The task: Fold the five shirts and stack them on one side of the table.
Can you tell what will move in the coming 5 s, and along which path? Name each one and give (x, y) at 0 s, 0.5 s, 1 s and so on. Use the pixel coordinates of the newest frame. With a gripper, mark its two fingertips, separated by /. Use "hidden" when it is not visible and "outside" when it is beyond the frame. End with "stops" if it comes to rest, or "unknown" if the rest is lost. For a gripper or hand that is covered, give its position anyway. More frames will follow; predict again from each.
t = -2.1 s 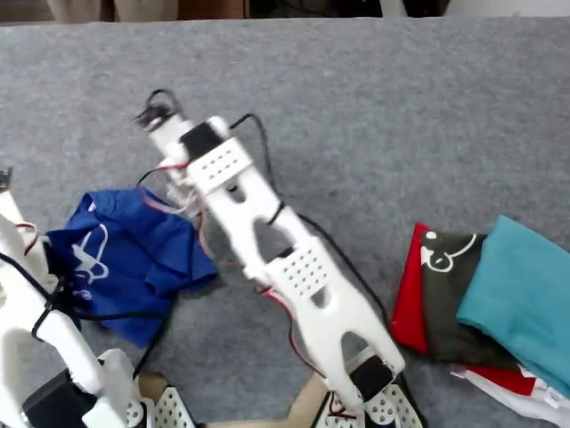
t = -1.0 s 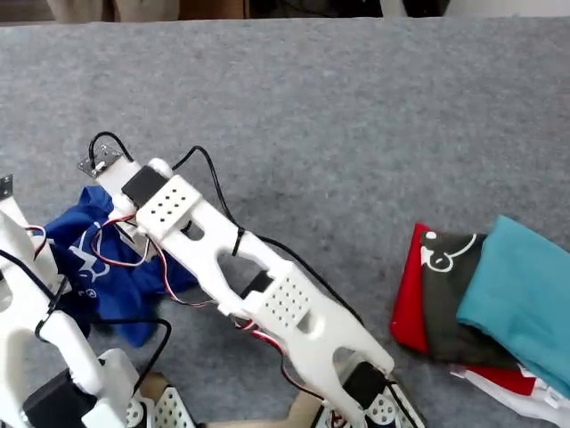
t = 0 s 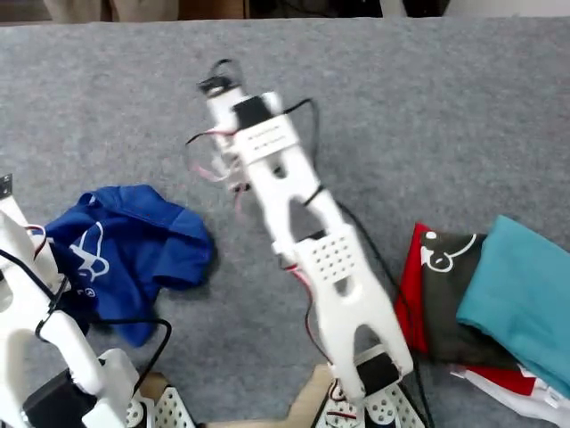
blue T-shirt: (122, 257) (121, 259) (125, 259) (156, 253) (186, 246) (213, 241) (238, 238) (222, 246) (197, 256) (178, 262) (175, 263)
left gripper: (65, 289)/(69, 285) (69, 289)/(73, 285) (75, 285)/(79, 281) (87, 264)/(92, 262) (99, 244)/(104, 242) (126, 223)/(132, 223) (163, 202)/(170, 203) (145, 241)/(151, 242) (112, 294)/(118, 295) (89, 312)/(95, 313) (85, 314)/(91, 314)
right gripper: (240, 191)/(254, 184) (199, 224)/(209, 218) (176, 250)/(183, 244) (227, 244)/(234, 239) (279, 238)/(286, 234) (308, 256)/(315, 252) (322, 291)/(329, 287) (316, 286)/(328, 277) (305, 271)/(322, 256) (216, 215)/(232, 202) (193, 222)/(208, 210)

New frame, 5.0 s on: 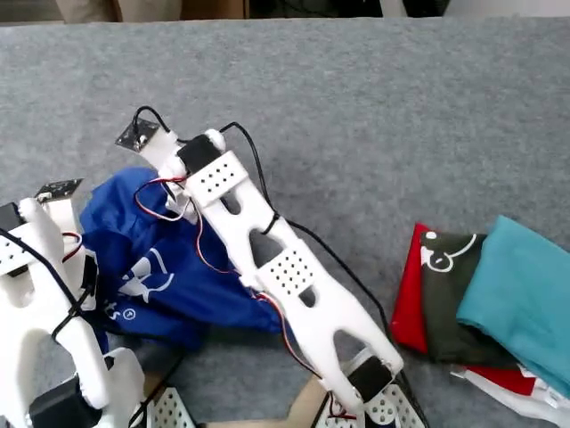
blue T-shirt: (175, 263) (170, 270) (177, 270) (184, 270) (194, 268) (211, 271) (209, 272) (216, 267) stops
left gripper: (85, 314)/(91, 314) (77, 317)/(84, 316) (77, 316)/(83, 315) (77, 316)/(83, 315) (77, 316)/(83, 315) (73, 304)/(81, 303) (64, 284)/(73, 277) (61, 269)/(89, 251) (64, 265)/(92, 247) (68, 263)/(92, 248) (63, 255)/(87, 240)
right gripper: (193, 222)/(208, 210) (240, 192)/(256, 181) (251, 192)/(264, 184) (261, 193)/(271, 187) (284, 199)/(291, 195) (313, 215)/(321, 212) (325, 221)/(332, 218) (329, 205)/(336, 202) (330, 198)/(338, 195) stops

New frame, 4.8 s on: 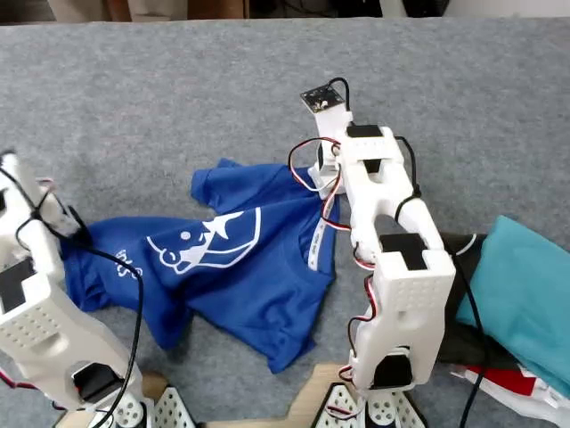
blue T-shirt: (217, 264) (217, 264) (217, 264) (219, 264) (222, 265) (222, 269) (219, 277) (219, 276) (219, 276) (219, 276) (223, 269)
left gripper: (65, 259)/(92, 243) (59, 250)/(80, 235) (68, 244)/(76, 238) (71, 248)/(76, 243) (76, 275)/(82, 271) (71, 286)/(78, 282) (66, 297)/(72, 292) (66, 297)/(72, 292) (66, 297)/(72, 292) (72, 300)/(78, 296) (72, 300)/(78, 296)
right gripper: (330, 198)/(338, 195) (330, 198)/(338, 195) (330, 198)/(338, 195) (328, 192)/(343, 187) (266, 178)/(286, 170) (238, 207)/(254, 199) (241, 237)/(252, 232) (226, 197)/(244, 186) (223, 202)/(239, 192) (223, 208)/(232, 202) (240, 178)/(248, 173)

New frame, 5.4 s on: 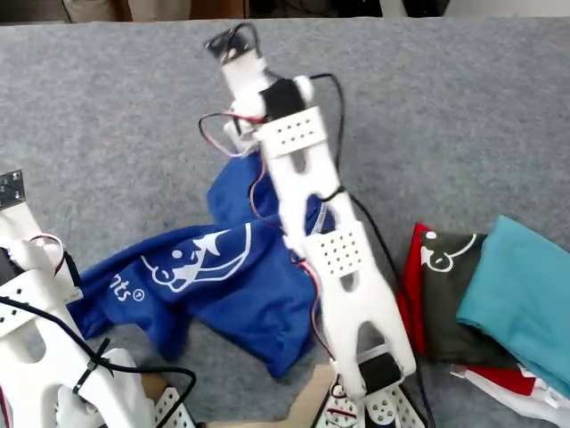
blue T-shirt: (226, 263) (218, 217) (229, 177) (237, 138) (244, 138) (227, 170) (186, 163) (167, 150) (162, 150) (172, 171) (181, 193)
left gripper: (72, 300)/(78, 296) (38, 203)/(45, 199) (9, 125)/(13, 122) outside outside outside outside outside (0, 89)/(0, 86) (9, 132)/(11, 129) (18, 175)/(22, 172)
right gripper: (254, 153)/(261, 150) (298, 55)/(305, 51) outside outside outside outside outside outside outside outside outside

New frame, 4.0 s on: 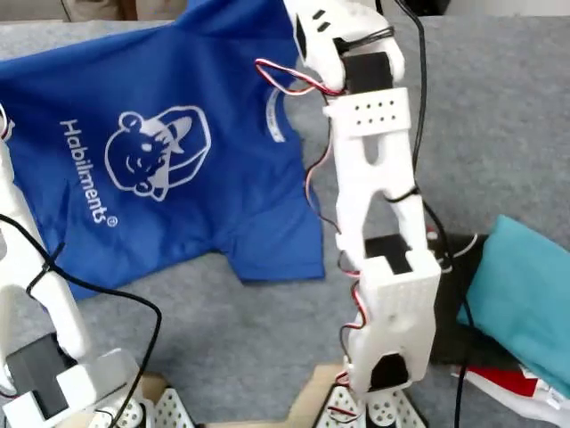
blue T-shirt: (162, 150) (172, 171) (181, 193) (191, 214) (171, 207) (194, 209) (191, 209) (191, 210) (191, 211) (189, 213) (187, 215)
left gripper: (0, 89)/(0, 86) (9, 132)/(11, 129) (18, 175)/(22, 172) (27, 218)/(33, 215) (8, 154)/(14, 151) (41, 221)/(47, 218) (50, 266)/(56, 262) (59, 279)/(65, 276) (56, 286)/(68, 280) (37, 276)/(58, 267) (30, 248)/(51, 237)
right gripper: outside outside outside (312, 120)/(319, 116) (312, 145)/(319, 141) (325, 152)/(332, 147) (327, 189)/(334, 185) (327, 234)/(334, 229) (326, 258)/(335, 251) (322, 246)/(339, 232) (299, 209)/(321, 191)

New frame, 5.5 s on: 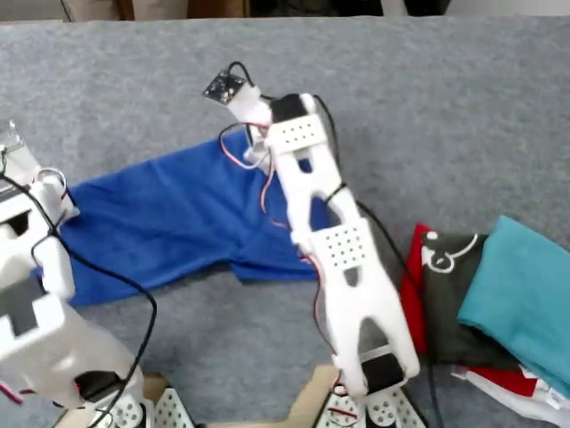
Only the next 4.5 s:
blue T-shirt: (187, 215) (185, 202) (185, 202) (185, 203) (186, 200) stops
left gripper: (56, 218)/(74, 206) (43, 195)/(51, 190) (35, 196)/(43, 192) (65, 223)/(74, 217) (60, 213)/(69, 207) (55, 205)/(65, 199) stops
right gripper: (264, 174)/(281, 161) (259, 156)/(266, 152) (261, 138)/(273, 130) (256, 150)/(264, 144) (255, 160)/(264, 154) (254, 175)/(264, 168) (255, 205)/(264, 199) (236, 226)/(245, 220) (236, 247)/(245, 241) (241, 251)/(251, 243)

